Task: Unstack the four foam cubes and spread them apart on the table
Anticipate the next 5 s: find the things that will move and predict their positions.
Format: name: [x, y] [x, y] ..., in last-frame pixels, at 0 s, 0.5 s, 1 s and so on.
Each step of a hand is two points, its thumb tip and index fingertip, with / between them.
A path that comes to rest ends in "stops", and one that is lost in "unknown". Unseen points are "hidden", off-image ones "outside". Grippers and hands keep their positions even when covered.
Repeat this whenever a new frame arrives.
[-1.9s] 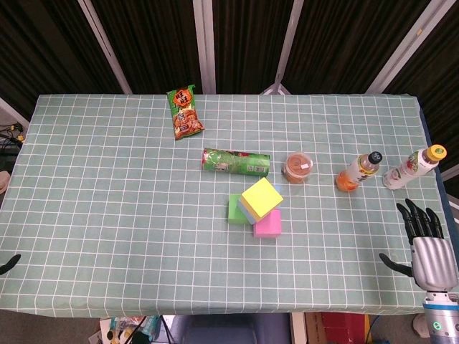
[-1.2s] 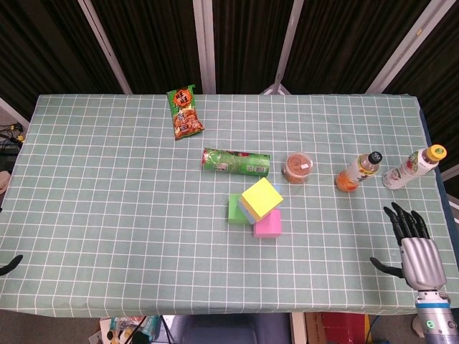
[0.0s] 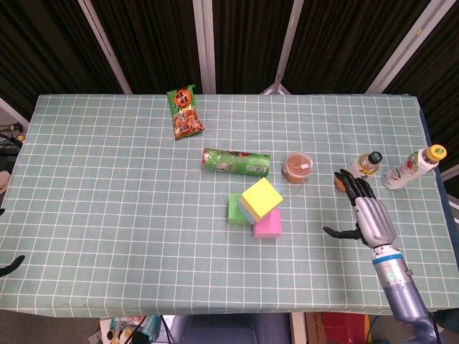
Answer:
yellow foam cube: [261, 200] [261, 200] [261, 200] [261, 200] [261, 200] [261, 200] [261, 199] [262, 199] [264, 199] [258, 195] [231, 184]
left robot hand: [24, 256]/[4, 209] [23, 254]/[4, 208] [20, 254]/[1, 208] [16, 254]/[0, 208] [13, 254]/[0, 208] [13, 255]/[0, 209] [11, 256]/[0, 210] [9, 257]/[0, 210] stops
right robot hand: [323, 228]/[335, 173] [292, 224]/[297, 169] [274, 225]/[272, 169] [258, 226]/[251, 170] [256, 224]/[244, 170] [257, 222]/[242, 173] [253, 221]/[238, 179] [255, 219]/[241, 181] [257, 218]/[244, 182] [252, 214]/[239, 179] [223, 202]/[212, 164]

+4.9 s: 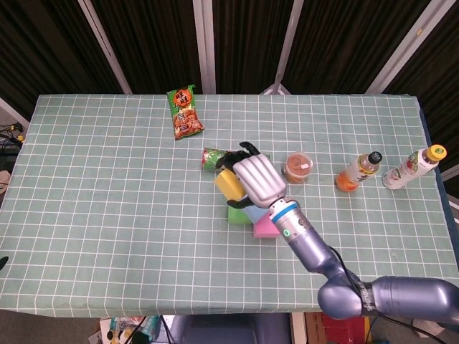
yellow foam cube: [235, 183] [215, 187] [177, 174] [157, 165] stops
blue foam cube: [257, 204] [257, 204] [257, 204] [257, 204] [257, 204] [256, 204] [254, 204] [254, 202] [243, 197] [215, 209] [187, 233]
right robot hand: [228, 202]/[217, 166] [202, 203]/[193, 156] [211, 197]/[206, 143] [236, 209]/[227, 155] [253, 220]/[234, 171] [262, 220]/[236, 177] [253, 219]/[229, 185] [253, 219]/[233, 187] [241, 215]/[225, 183] [214, 224]/[198, 182] [196, 231]/[179, 180]

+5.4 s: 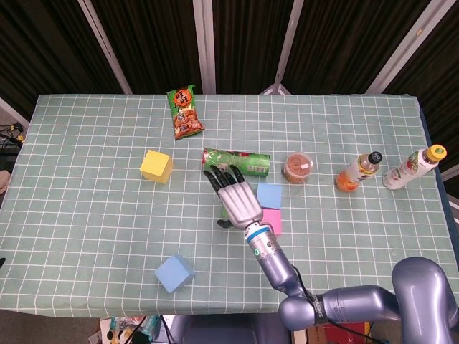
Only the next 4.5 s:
blue foam cube: [268, 197] [268, 197] [268, 197] [277, 194] [306, 186] [322, 184] [318, 185] [318, 185] [318, 185] hidden
green foam cube: [237, 205] [237, 205] [238, 208] [248, 207] [275, 196] [289, 186] [253, 189] [225, 190] [221, 188] [221, 188]
pink foam cube: [267, 223] [267, 223] [267, 223] [272, 224] [284, 224] [291, 222] stops
right robot hand: [218, 221]/[204, 172] [232, 218]/[223, 169] [229, 219]/[222, 171] [235, 216]/[230, 169] [262, 205]/[256, 160] [277, 196]/[267, 151] [239, 200]/[232, 153] [215, 203]/[209, 153] [240, 196]/[238, 144] [277, 187]/[279, 133]

